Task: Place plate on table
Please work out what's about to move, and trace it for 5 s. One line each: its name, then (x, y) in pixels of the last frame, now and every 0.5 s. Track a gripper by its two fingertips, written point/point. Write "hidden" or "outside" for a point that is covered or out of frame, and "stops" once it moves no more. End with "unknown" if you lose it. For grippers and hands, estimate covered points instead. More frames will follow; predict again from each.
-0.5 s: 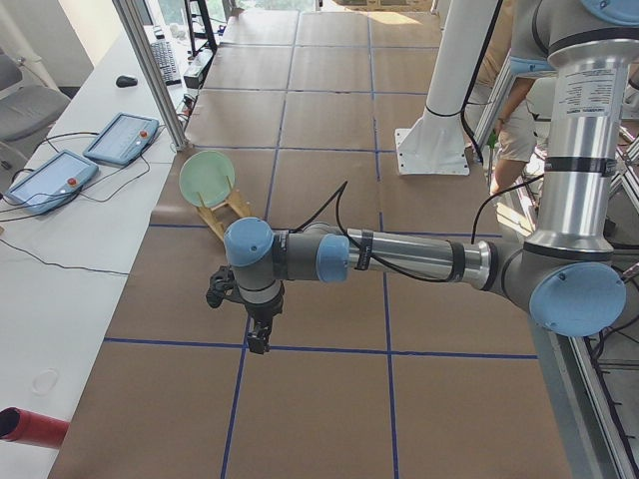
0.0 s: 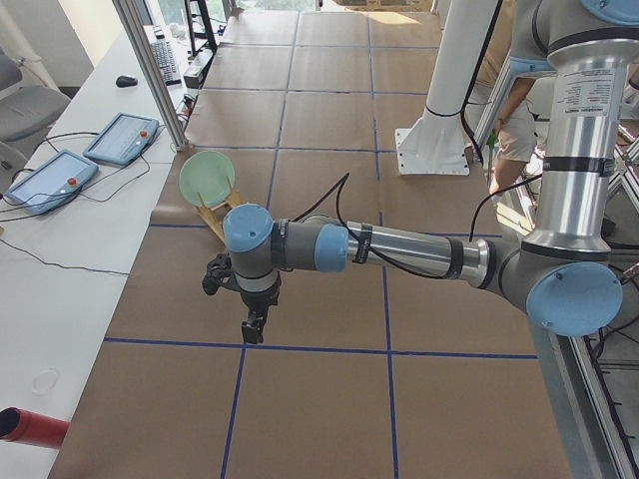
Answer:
light green plate: (207, 179) (207, 179) (207, 179) (207, 179) (207, 179) (207, 179) (206, 178) (204, 177) (202, 176) (215, 165) (238, 149)
black robot gripper: (251, 343)/(256, 340) (228, 296)/(233, 293) (206, 248)/(210, 245) (190, 204)/(195, 201) (192, 170)/(198, 167) (198, 167)/(204, 163) (200, 166)/(204, 162) (198, 164)/(202, 161) (196, 162)/(200, 159) (209, 149)/(213, 146) (230, 130)/(233, 127)

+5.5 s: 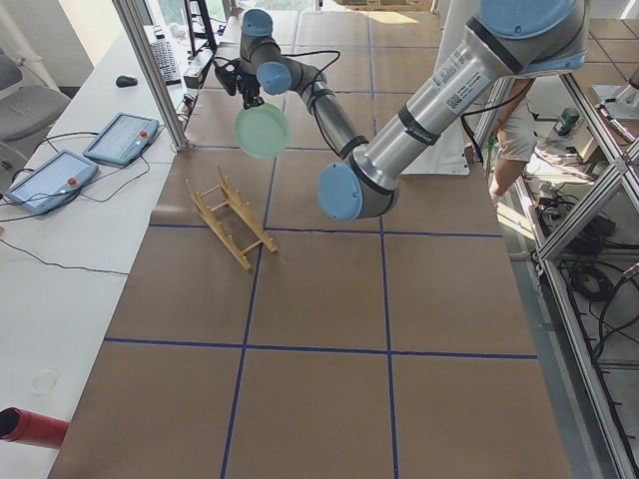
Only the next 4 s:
light green plate: (262, 131) (292, 156) (323, 181) (327, 186) stops
black robot gripper: (253, 109)/(256, 106) (284, 138)/(285, 135) (314, 167)/(315, 164) (306, 163)/(307, 160) (288, 171)/(289, 168) (262, 242)/(266, 240) (251, 300)/(256, 299) (271, 333)/(275, 330) (290, 366)/(293, 362)

